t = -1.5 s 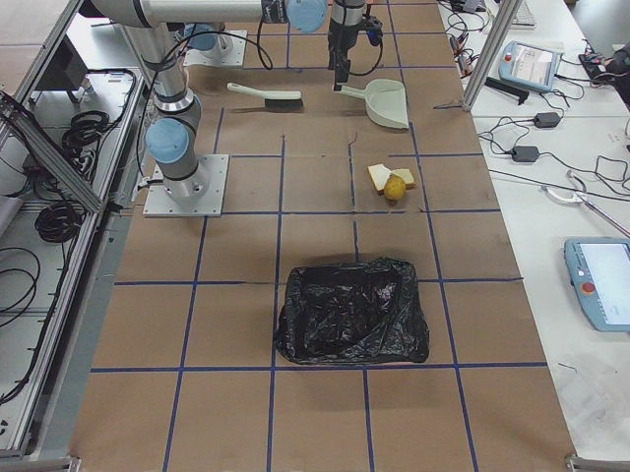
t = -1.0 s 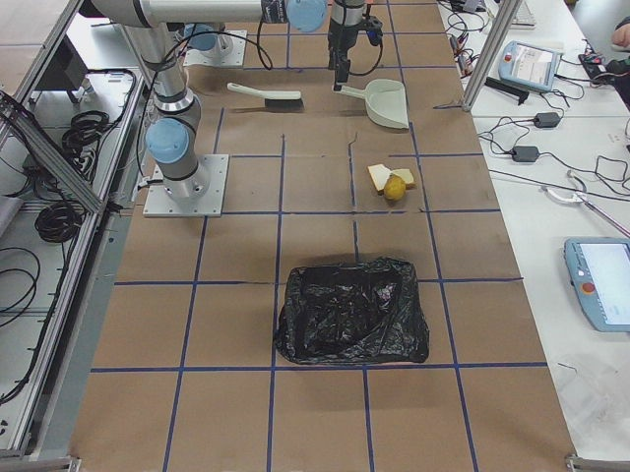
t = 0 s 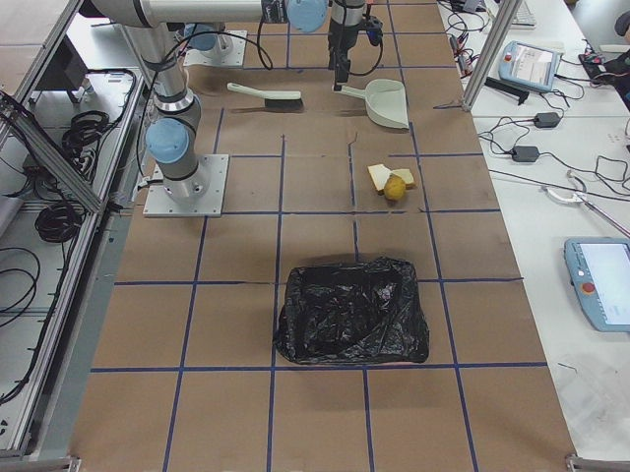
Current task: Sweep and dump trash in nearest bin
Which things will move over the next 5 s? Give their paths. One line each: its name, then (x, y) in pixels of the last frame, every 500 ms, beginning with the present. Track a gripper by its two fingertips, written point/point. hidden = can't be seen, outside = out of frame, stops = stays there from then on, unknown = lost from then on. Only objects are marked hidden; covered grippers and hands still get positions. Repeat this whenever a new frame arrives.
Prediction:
robot's left gripper: outside/(332, 7) outside/(332, 8) (323, 6)/(323, 19) (306, 28)/(306, 44) (284, 49)/(281, 66) (272, 62)/(269, 77) (268, 68)/(263, 83) (261, 74)/(257, 88) (250, 83)/(246, 96) stops

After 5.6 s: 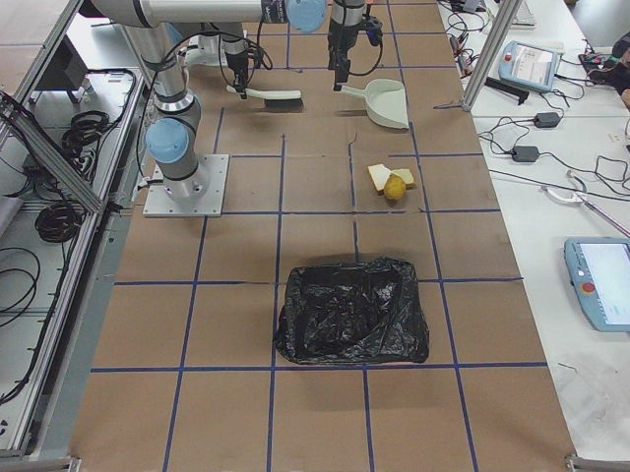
robot's left gripper: (246, 92)/(244, 98) (246, 91)/(244, 95) (255, 76)/(254, 80) (276, 51)/(276, 55) (300, 21)/(300, 25) (312, 0)/(312, 4) (315, 7)/(315, 11) (316, 15)/(315, 19) (317, 17)/(316, 21) (315, 18)/(314, 23) (312, 19)/(311, 23)
robot's right gripper: (332, 71)/(337, 91) (332, 71)/(337, 91) (332, 71)/(337, 91) (332, 70)/(336, 90) (334, 72)/(338, 92) (347, 76)/(351, 95) (358, 65)/(363, 84) (362, 64)/(365, 82) (361, 68)/(364, 85) (357, 73)/(359, 89) (355, 82)/(357, 97)

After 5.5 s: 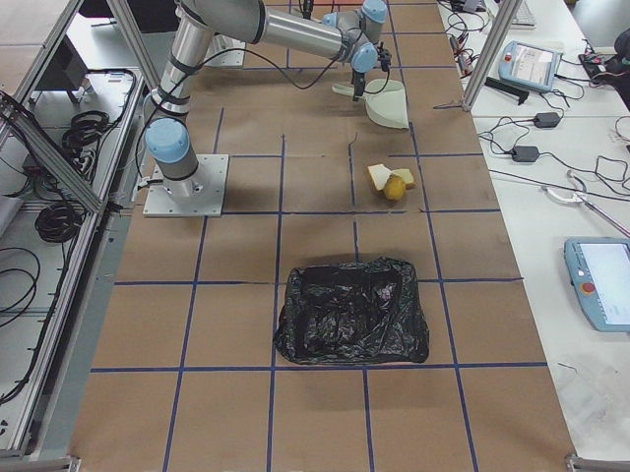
pale green hand brush with dark bristles: hidden hidden hidden hidden hidden hidden hidden (333, 38) (332, 39) (332, 40) (337, 50)
pale green dustpan: (383, 102) (383, 102) (383, 102) (383, 102) (384, 99) (388, 96) (392, 97) (395, 103) (392, 134) (388, 165) (386, 189)
robot's left gripper: (307, 21)/(306, 26) (307, 22)/(307, 26) (307, 22)/(307, 26) (307, 22)/(307, 26) (307, 22)/(306, 27) (306, 23)/(306, 27) (307, 26)/(306, 30) (307, 26)/(307, 30) (308, 27)/(307, 31) (307, 28)/(307, 32) (310, 35)/(309, 39)
robot's right gripper: (353, 85)/(355, 101) (353, 88)/(354, 103) (353, 92)/(353, 103) (353, 93)/(354, 101) (354, 94)/(354, 99) (358, 85)/(358, 91) (361, 81)/(361, 87) (366, 95)/(369, 101) (372, 120)/(378, 126) (364, 164)/(373, 170) (368, 214)/(379, 219)

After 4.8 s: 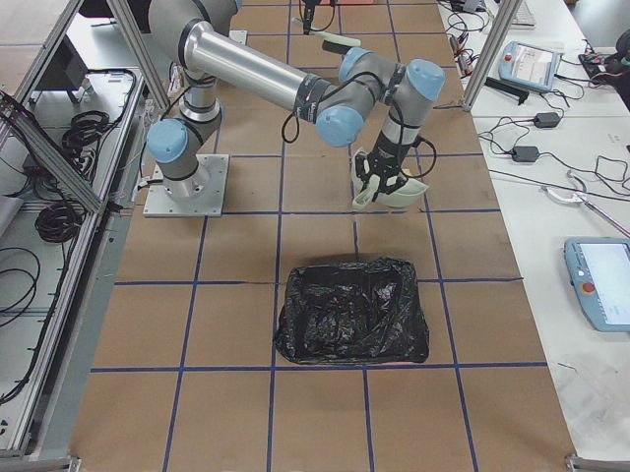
pale green hand brush with dark bristles: (332, 40) (344, 64) (356, 88) (368, 112) (379, 135) (384, 147) (382, 154) (379, 163) (375, 175) (374, 181) (373, 186)
pale green dustpan: (386, 184) (387, 198) (389, 211) (390, 225) (390, 227) (390, 226) (391, 225) stops
white bread slice: hidden hidden hidden (379, 177) (379, 177) (379, 177) (379, 178) (378, 183) (372, 203) (371, 208) (370, 209)
round yellow-brown food piece: hidden hidden hidden (395, 188) (395, 188) (395, 188) (395, 188) (394, 189) (392, 198) (390, 205) (388, 211)
robot's left gripper: (307, 31)/(307, 35) (316, 48)/(315, 53) (329, 72)/(327, 77) (341, 102)/(339, 107) (352, 126)/(351, 131) (356, 133)/(355, 139) (357, 141)/(356, 146) (351, 147)/(350, 153) (344, 162)/(343, 167) (338, 178)/(337, 182) (336, 186)/(336, 189)
robot's right gripper: (363, 195)/(373, 201) (379, 233)/(390, 236) (387, 244)/(399, 245) (388, 246)/(400, 247) (391, 250)/(402, 250) (395, 245)/(405, 245) stops

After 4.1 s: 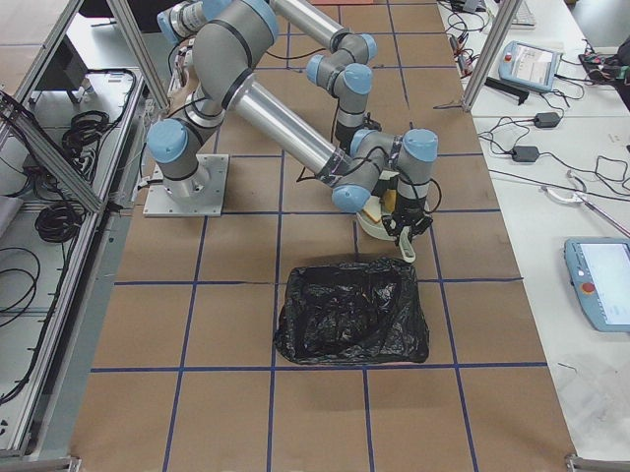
pale green hand brush with dark bristles: (374, 178) (373, 182) (373, 187) (371, 187) (366, 177) (361, 166) (360, 156) (369, 147) (379, 137) (378, 137) (365, 145)
round yellow-brown food piece: (392, 201) (390, 206) (387, 212) (385, 216) (384, 216) stops
robot's left gripper: (342, 165)/(341, 170) (337, 181)/(336, 185) (336, 184)/(336, 187) (338, 169)/(338, 173) (334, 150)/(334, 154) (331, 140)/(331, 144) (336, 135)/(336, 139) (350, 134)/(349, 138) (363, 126)/(362, 131) (357, 109)/(356, 114) (344, 120)/(344, 125)

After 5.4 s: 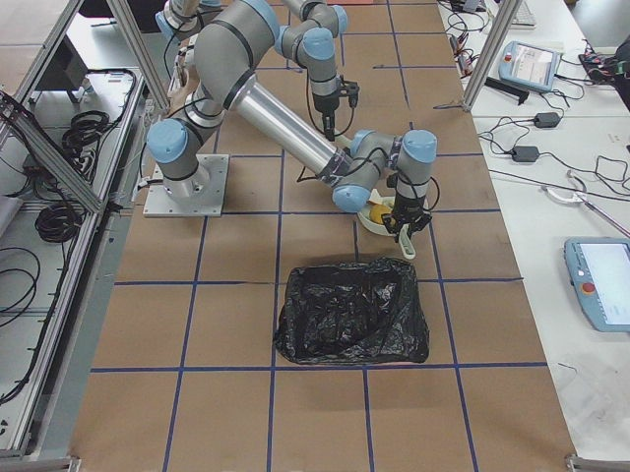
pale green hand brush with dark bristles: (355, 151) hidden hidden hidden hidden (362, 148) (362, 130) (360, 108) (339, 94) (316, 81) (302, 74)
robot's left gripper: (333, 135)/(333, 140) (323, 155)/(323, 160) (320, 173)/(320, 178) (324, 178)/(325, 181) (338, 164)/(338, 165) (345, 152)/(345, 153) (347, 126)/(347, 127) (336, 101)/(336, 102) (307, 81)/(307, 82) (283, 70)/(282, 71) (272, 71)/(272, 72)

